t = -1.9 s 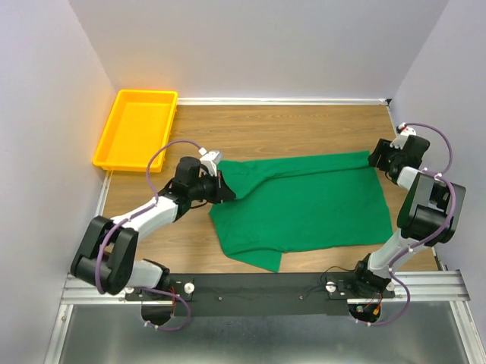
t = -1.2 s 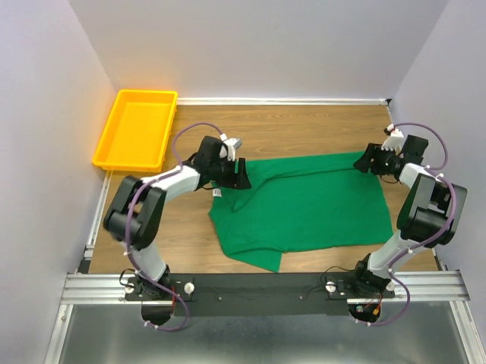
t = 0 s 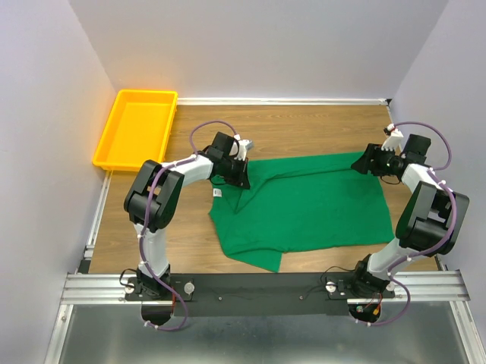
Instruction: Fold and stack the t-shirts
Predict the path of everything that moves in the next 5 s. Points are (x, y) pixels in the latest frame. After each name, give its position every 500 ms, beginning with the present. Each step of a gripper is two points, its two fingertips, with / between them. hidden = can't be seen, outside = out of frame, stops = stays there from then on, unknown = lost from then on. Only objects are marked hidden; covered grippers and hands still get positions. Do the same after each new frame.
robot's left gripper: (250, 187)/(250, 187) (259, 193)/(259, 193) (242, 168)/(258, 179) (246, 187)/(259, 192) (261, 191)/(263, 192) (273, 198)/(273, 198) (271, 199)/(278, 202) (227, 159)/(244, 161) (206, 180)/(223, 178) stops
robot's right gripper: (352, 166)/(365, 166) (352, 166)/(365, 167) (351, 166)/(363, 167) (351, 165)/(363, 168) (353, 162)/(364, 166) (353, 162)/(364, 166) (353, 162)/(364, 166) (363, 157)/(371, 160) (365, 155)/(372, 159) (367, 161)/(368, 162) (371, 165)/(371, 165)

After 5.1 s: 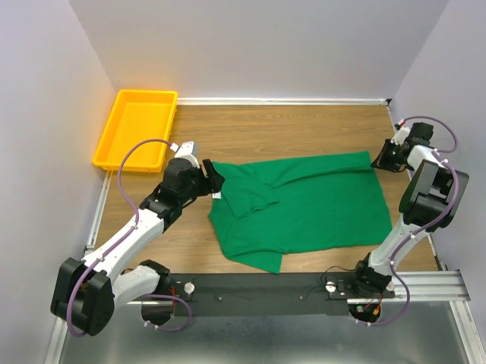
green t-shirt: (299, 207) (299, 208) (298, 208) (298, 208) (298, 208) (298, 208) (299, 205) (300, 198) (300, 186) (297, 176) (297, 174)
robot's left gripper: (207, 180)/(223, 178) (204, 180)/(220, 177) (213, 173)/(224, 169) (211, 165)/(221, 162) (215, 166)/(218, 165) (214, 163)/(214, 163) (216, 162)/(216, 162) (214, 161)/(214, 161) (217, 138)/(217, 138) (209, 126)/(220, 122) (138, 94)/(162, 89)
robot's right gripper: (372, 166)/(372, 166) (370, 171)/(383, 175) (361, 154)/(373, 157) (360, 153)/(372, 156) (361, 149)/(372, 153) (362, 145)/(372, 149) (363, 151)/(368, 154) (369, 144)/(369, 144) (371, 135)/(371, 135) (371, 124)/(382, 130) (318, 160)/(329, 150)

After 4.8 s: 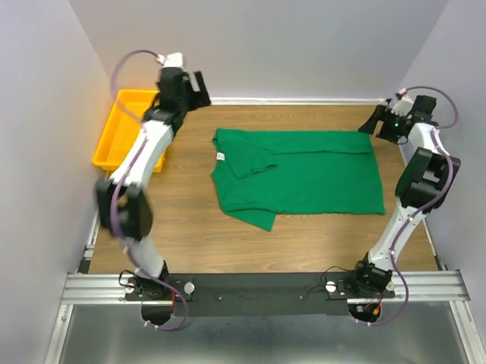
robot's left gripper: (182, 99)/(205, 94) (160, 161)/(179, 156) (158, 169)/(178, 165) (157, 167)/(177, 163) (178, 183)/(193, 179) (220, 219)/(230, 217) (220, 218)/(228, 217) (220, 213)/(226, 212) (218, 210)/(225, 209) (221, 215)/(227, 214) (223, 215)/(225, 215)
robot's right gripper: (358, 131)/(373, 136) (268, 239)/(263, 222) (261, 227)/(261, 221) (225, 238)/(224, 223) (257, 212)/(258, 193) (286, 197)/(294, 186) (300, 194)/(310, 185) stops

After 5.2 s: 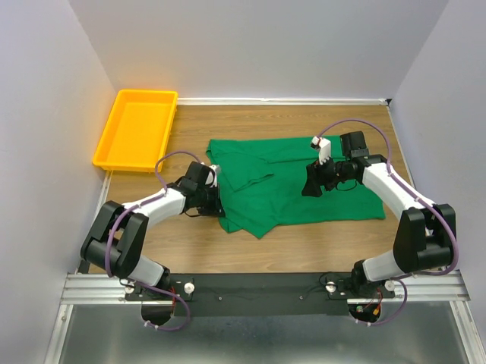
green t-shirt: (293, 181) (293, 181) (293, 181) (293, 181) (293, 181) (292, 179) (291, 175) (293, 170) (294, 168) stops
robot's left gripper: (225, 214)/(225, 214) (229, 204)/(229, 204) (233, 204)/(233, 204) (234, 208)/(234, 208) (234, 209)/(234, 209) (233, 200)/(233, 200) (232, 191)/(232, 191) (238, 168)/(238, 168) (234, 158)/(234, 158) (234, 152)/(234, 152) (230, 154)/(230, 154)
robot's right gripper: (303, 193)/(313, 185) (327, 192)/(341, 186) (380, 203)/(391, 203) (380, 213)/(388, 214) (380, 217)/(381, 217) (382, 200)/(382, 200) (381, 186)/(381, 186) (378, 184)/(378, 184) (378, 181)/(378, 181) (376, 177)/(376, 177) (372, 168)/(372, 168)

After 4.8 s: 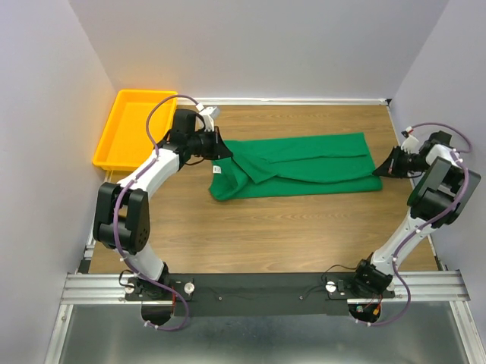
robot's left gripper: (231, 154)/(231, 154) (229, 154)/(229, 154) (229, 152)/(229, 152) (231, 150)/(231, 150) (232, 145)/(232, 145) (233, 144)/(233, 144) (234, 143)/(234, 143) (235, 141)/(235, 141) (236, 140)/(236, 140) (225, 129)/(233, 125) (160, 129)/(182, 125)
robot's right gripper: (373, 173)/(373, 173) (371, 167)/(371, 167) (372, 167)/(372, 167) (373, 168)/(373, 168) (373, 168)/(373, 168) (373, 168)/(373, 168) (369, 158)/(376, 163) (355, 161)/(362, 166) (352, 162)/(360, 166) (323, 166)/(330, 164) (256, 165)/(259, 152)

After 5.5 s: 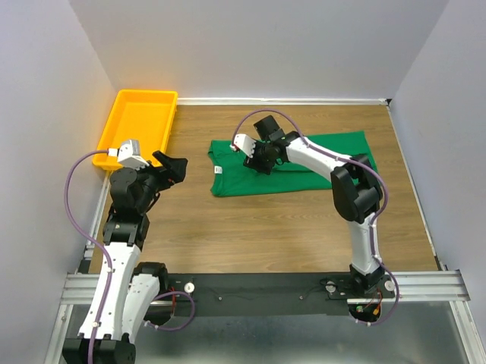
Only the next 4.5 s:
green t-shirt: (295, 164) (295, 164) (295, 164) (295, 164) (295, 164) (295, 164) (295, 164) (295, 163) (282, 165) (275, 166)
robot's left gripper: (165, 166)/(185, 159) (167, 170)/(186, 163) (168, 171)/(187, 164) (168, 172)/(187, 165) (168, 173)/(187, 166) (168, 173)/(187, 166) (202, 203)/(215, 196) (219, 190)/(224, 185) (202, 186)/(202, 186) (172, 177)/(187, 167)
robot's right gripper: (258, 172)/(261, 159) (256, 175)/(259, 163) (255, 176)/(258, 164) (256, 171)/(256, 171) (258, 152)/(258, 152) (278, 146)/(290, 134) (333, 152)/(346, 149) (324, 168)/(335, 165) (323, 169)/(333, 165) (286, 177)/(292, 164)

